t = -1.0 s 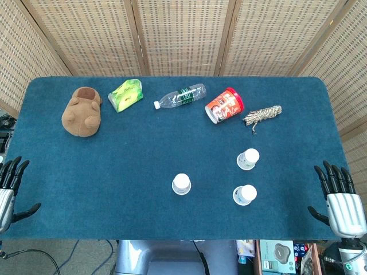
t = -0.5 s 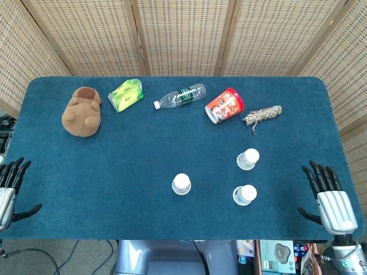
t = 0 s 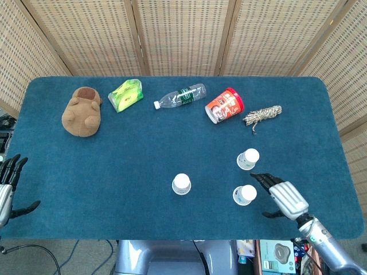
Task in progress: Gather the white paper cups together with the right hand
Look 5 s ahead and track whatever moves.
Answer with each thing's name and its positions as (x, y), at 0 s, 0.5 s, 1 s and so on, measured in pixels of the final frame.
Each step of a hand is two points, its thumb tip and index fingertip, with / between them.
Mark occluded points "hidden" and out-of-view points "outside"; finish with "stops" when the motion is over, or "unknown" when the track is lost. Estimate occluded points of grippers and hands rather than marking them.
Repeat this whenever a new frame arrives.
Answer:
white paper cup: (244, 195) (244, 195) (241, 190) (229, 159) (222, 159) (226, 160) stops
white paper cup: (181, 184) (181, 184) (181, 184) (181, 184) (181, 184) (181, 184) (181, 184) (181, 184) (181, 184) (181, 188) (204, 171)
right robot hand: (263, 214)/(251, 174) (246, 207)/(233, 180) (241, 198)/(235, 180) (228, 166)/(221, 149) (220, 168)/(210, 153) (222, 170)/(210, 150) (219, 179)/(203, 150) (204, 198)/(184, 168) (194, 199)/(173, 169) (186, 197)/(175, 176) (208, 179)/(201, 160)

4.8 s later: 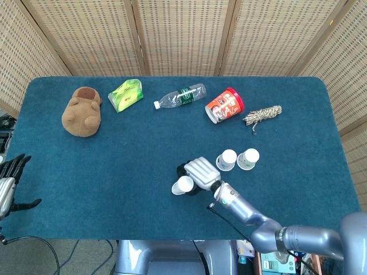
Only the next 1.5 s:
white paper cup: (182, 186) (236, 149) (240, 152) (243, 154)
right robot hand: (188, 194)/(178, 174) (238, 157)/(236, 138) (241, 159)/(240, 140) (244, 161)/(243, 142)

